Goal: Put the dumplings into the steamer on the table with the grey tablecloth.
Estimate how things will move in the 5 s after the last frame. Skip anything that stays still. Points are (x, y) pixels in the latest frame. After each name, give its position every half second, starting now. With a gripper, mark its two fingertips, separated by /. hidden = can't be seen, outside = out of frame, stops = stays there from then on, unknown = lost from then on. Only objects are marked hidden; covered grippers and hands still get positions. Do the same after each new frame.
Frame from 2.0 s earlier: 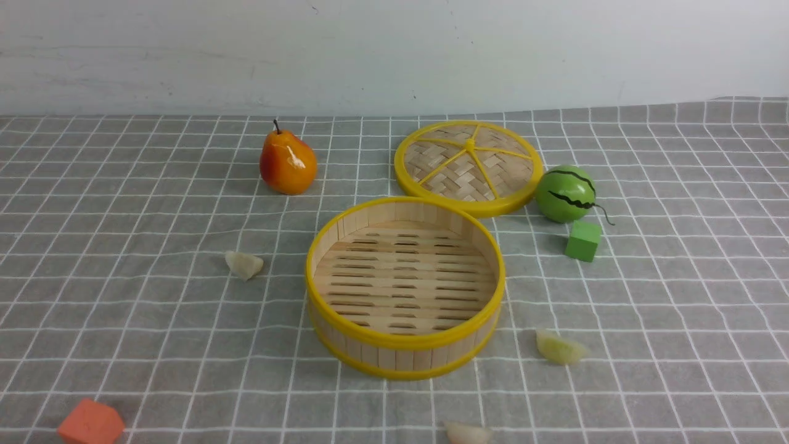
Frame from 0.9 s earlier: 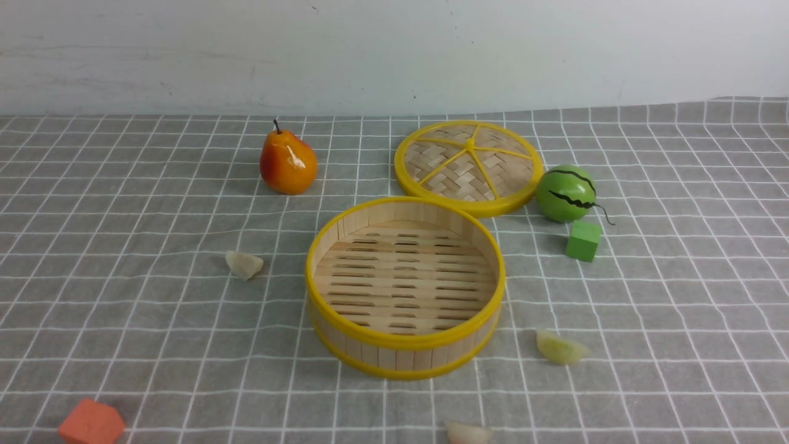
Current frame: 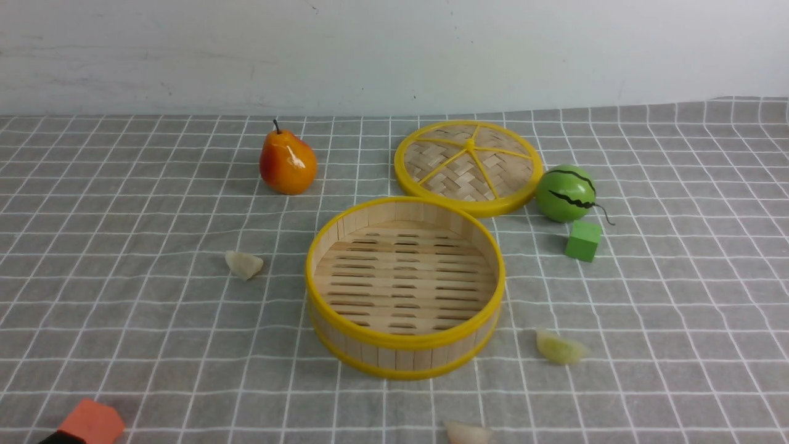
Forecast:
white dumpling: (244, 264) (244, 264) (244, 264) (244, 264) (244, 264) (244, 264) (278, 235) (355, 206) (422, 239) (445, 252) (445, 252)
robot's left gripper: outside (47, 429)/(47, 412) (63, 340)/(63, 340) (147, 257)/(176, 249) (214, 231)/(260, 219) (230, 281)/(270, 266) (232, 243)/(253, 238) (431, 231)/(453, 233) (425, 263)/(464, 266) (376, 96)/(435, 106) (168, 166)/(178, 168)
robot's right gripper: outside outside (764, 336)/(764, 336) (679, 368)/(679, 368) (679, 365)/(680, 364) (679, 368)/(681, 366) (679, 368)/(681, 366) (693, 383)/(696, 380) (721, 387)/(726, 382) (662, 396)/(666, 390) (487, 434)/(499, 399)

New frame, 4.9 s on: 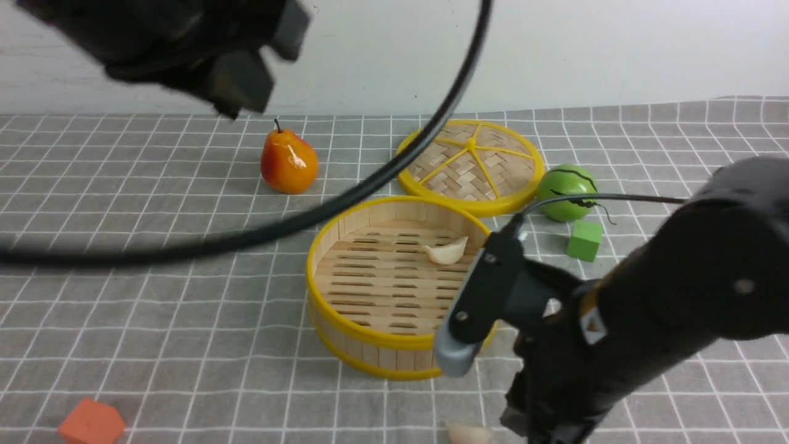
pinkish dumpling: (467, 433) hidden hidden (377, 269) (379, 279) (381, 287) stops
pale green dumpling: hidden (561, 348) (561, 348) (561, 348) (561, 348) (561, 348) hidden (565, 324) (485, 314) (433, 308) (434, 310)
robot's left gripper: (230, 97)/(253, 101) (33, 371)/(33, 371) (30, 374)/(30, 374) (29, 373)/(29, 373) (29, 374)/(30, 374) (29, 374)/(32, 375) (27, 372)/(31, 373) (27, 370)/(33, 371) (32, 351)/(38, 353) (32, 350)/(39, 351) outside
robot's right gripper: (515, 422)/(522, 402) outside/(457, 406) (449, 409)/(457, 393) (339, 247)/(352, 238) (356, 266)/(389, 248) (529, 299)/(573, 267) (554, 356)/(592, 328) (550, 364)/(561, 354) (441, 257)/(455, 247) (422, 314)/(445, 298) (451, 229)/(482, 214)

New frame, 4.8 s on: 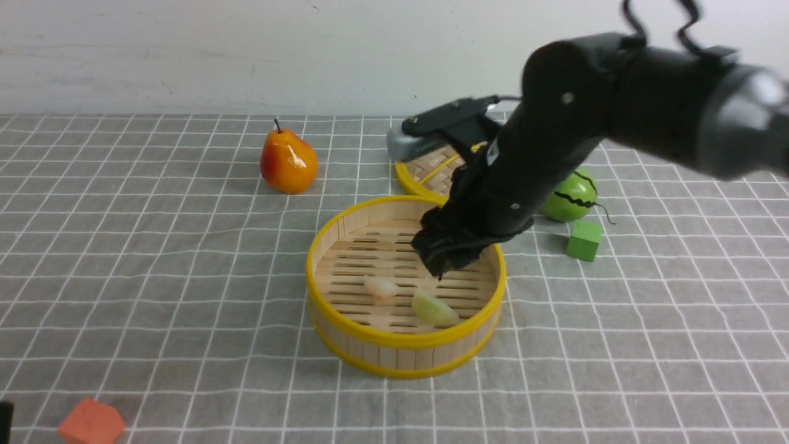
robot's right gripper: (431, 267)/(466, 246) (595, 212)/(598, 211) (778, 257)/(779, 257) (777, 269)/(778, 268) outside outside stops

